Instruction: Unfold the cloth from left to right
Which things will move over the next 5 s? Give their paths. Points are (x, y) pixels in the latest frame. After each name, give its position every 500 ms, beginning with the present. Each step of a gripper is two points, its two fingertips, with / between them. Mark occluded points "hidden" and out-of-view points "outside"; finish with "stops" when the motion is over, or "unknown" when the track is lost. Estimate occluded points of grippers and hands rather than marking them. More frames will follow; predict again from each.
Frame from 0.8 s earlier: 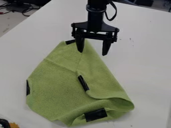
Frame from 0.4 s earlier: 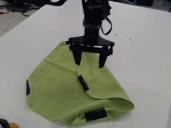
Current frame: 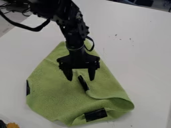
green cloth with black tape: (76, 88) (76, 88) (76, 88) (76, 88) (76, 88) (76, 88) (77, 88) (77, 88) (77, 88) (77, 88) (80, 88)
black robot gripper: (71, 81)/(91, 80) (71, 82)/(90, 82) (71, 82)/(91, 82) (72, 81)/(93, 82) (73, 81)/(94, 82) (75, 81)/(94, 83) (81, 82)/(88, 82) (81, 82)/(88, 82) (78, 82)/(94, 82) (77, 81)/(97, 82) (81, 82)/(91, 82)

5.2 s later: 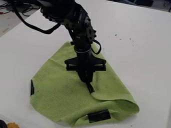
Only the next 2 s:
green cloth with black tape: (81, 88) (81, 88) (83, 85) (88, 82) (94, 81)
black robot gripper: (84, 82)/(89, 82) (88, 80)/(90, 80) (104, 66)/(106, 66) (125, 61)/(127, 61) (136, 61)/(138, 62)

